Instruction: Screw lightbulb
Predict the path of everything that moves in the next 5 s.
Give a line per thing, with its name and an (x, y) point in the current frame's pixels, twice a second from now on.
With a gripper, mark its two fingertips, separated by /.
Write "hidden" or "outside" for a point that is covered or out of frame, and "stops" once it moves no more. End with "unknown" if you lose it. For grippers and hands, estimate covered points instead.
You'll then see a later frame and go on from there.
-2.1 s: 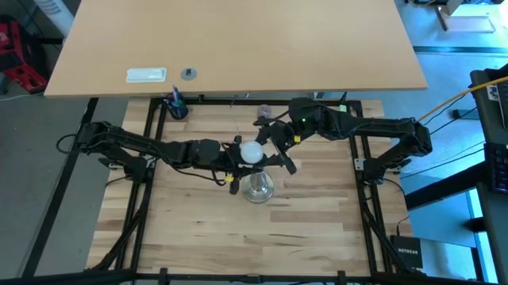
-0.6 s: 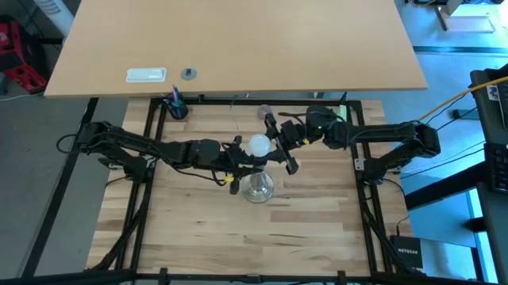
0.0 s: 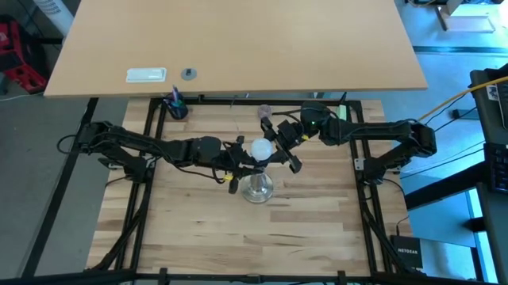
robot's left gripper: (262, 170)/(262, 174) (261, 162)/(261, 165) (262, 163)/(263, 166) (262, 162)/(263, 166) (249, 153)/(252, 166) (240, 135)/(242, 145) (247, 131)/(248, 139) (257, 129)/(259, 137) (249, 143)/(250, 151) (245, 154)/(245, 162) (244, 143)/(245, 159)
robot's right gripper: (258, 162)/(252, 154) (249, 158)/(246, 149) (248, 152)/(250, 143) (249, 150)/(253, 141) (249, 152)/(252, 143) (248, 154)/(250, 145) (248, 154)/(251, 145) stops

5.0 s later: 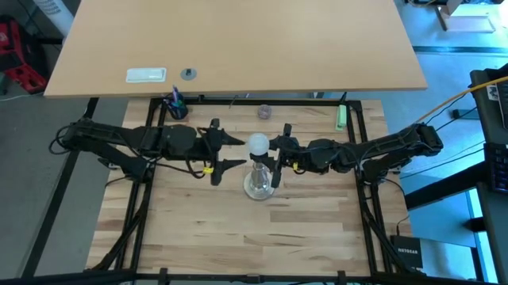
white lightbulb: (258, 145) (263, 145) (268, 146) (268, 147) (264, 149) (264, 148) (262, 149) (266, 153) (266, 154) (281, 139) (280, 131)
robot's left gripper: (244, 143)/(245, 159) (244, 151)/(246, 168) (248, 154)/(250, 171) (256, 144)/(260, 162) (263, 149)/(266, 160) (264, 152)/(265, 158) (265, 154)/(266, 160) (267, 157)/(268, 163) (267, 155)/(268, 163) (239, 137)/(245, 155) (253, 157)/(255, 173)
robot's right gripper: (251, 152)/(253, 143) (256, 149)/(258, 140) (260, 155)/(258, 145) (258, 159)/(255, 149) (254, 162)/(252, 152) (256, 168)/(251, 147) (269, 161)/(265, 137) (266, 165)/(259, 142) (265, 164)/(260, 144) (278, 149)/(275, 128) (279, 138)/(276, 118)

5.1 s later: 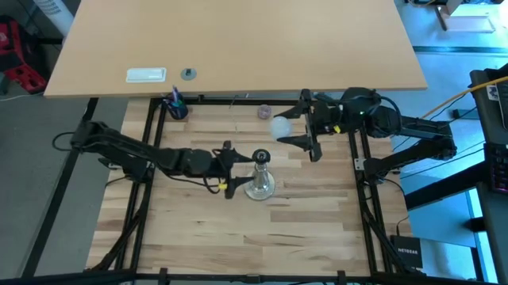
white lightbulb: (279, 129) (271, 137) (264, 144) (260, 156) (258, 157) (254, 153) (251, 147) (252, 150) (256, 159) (260, 163) (264, 166)
silver lamp base with black socket: (259, 177) (258, 179) (258, 182) (256, 187) (255, 187) (254, 183) (252, 177) (250, 178) (251, 183) (250, 186) (249, 188)
robot's left gripper: (253, 160)/(255, 176) (264, 160)/(267, 174) (265, 170)/(265, 177) (262, 176)/(262, 183) (261, 177)/(261, 184) (260, 170)/(260, 178) (257, 161)/(259, 168) (257, 166)/(259, 173) (258, 173)/(259, 180) (259, 175)/(259, 182) (259, 179)/(259, 187)
robot's right gripper: (278, 139)/(275, 119) (276, 140)/(273, 120) (265, 149)/(260, 130) (262, 165)/(252, 147) (260, 169)/(249, 151) (251, 161)/(245, 143) (245, 149)/(250, 131) (247, 160)/(249, 141) (250, 173)/(249, 153) (252, 175)/(250, 154) (259, 181)/(254, 160)

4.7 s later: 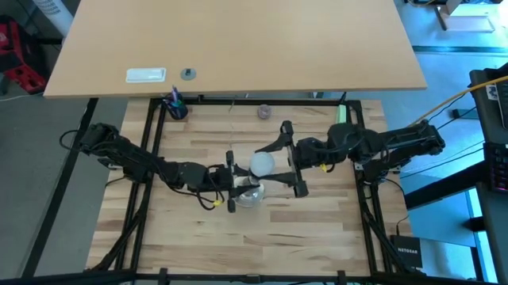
white lightbulb: (262, 165) (265, 168) (272, 158) (281, 147) (274, 151) (271, 155) (276, 154) (281, 154) (280, 156) (273, 160) (267, 164)
silver lamp base with black socket: (250, 188) (248, 188) (250, 182) (250, 180) (250, 180) (251, 179) (251, 176) (252, 173) (252, 176) (251, 182) (250, 188)
robot's left gripper: (259, 176)/(259, 184) (259, 180)/(259, 188) (258, 167)/(259, 174) (258, 170)/(259, 177) (258, 169)/(259, 176) (258, 169)/(259, 177) (258, 169)/(259, 176) (258, 170)/(259, 177) (258, 169)/(259, 176) (259, 173)/(260, 180) (259, 183)/(258, 191)
robot's right gripper: (257, 176)/(254, 155) (260, 184)/(254, 163) (268, 166)/(266, 144) (291, 144)/(290, 123) (266, 162)/(262, 141) (265, 165)/(261, 145) (271, 163)/(268, 144) (282, 164)/(279, 145) (284, 152)/(281, 132) (277, 163)/(271, 143) (264, 171)/(255, 152)

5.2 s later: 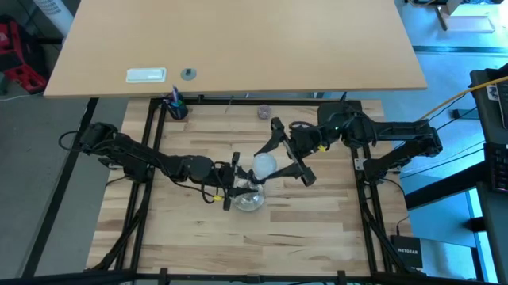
white lightbulb: (264, 165) (261, 164) (258, 162) (257, 161) (255, 151) (253, 146) (249, 146) (253, 149) (260, 154) (260, 152) (260, 149)
silver lamp base with black socket: (250, 191) (250, 190) (250, 190) (251, 187) (250, 179) stops
robot's left gripper: (259, 183)/(258, 190) (259, 182)/(258, 190) (259, 180)/(258, 187) (259, 176)/(258, 184) (257, 166)/(258, 173) stops
robot's right gripper: (266, 175)/(256, 156) (262, 177)/(252, 159) (257, 171)/(250, 152) (251, 169)/(249, 151) (245, 157)/(251, 140) (245, 149)/(254, 135) (240, 158)/(250, 140) (244, 161)/(253, 141) (247, 162)/(256, 141) (246, 156)/(255, 136) (241, 153)/(249, 132)

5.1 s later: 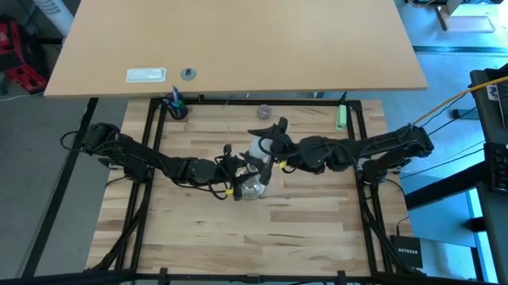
robot's right gripper: (241, 152)/(249, 131) (237, 151)/(246, 130) (243, 156)/(249, 134) (270, 153)/(274, 130) (274, 157)/(264, 134) (270, 156)/(258, 134) (261, 160)/(249, 141) (259, 158)/(250, 143) (250, 159)/(247, 143) (246, 155)/(249, 140) (247, 148)/(255, 136)

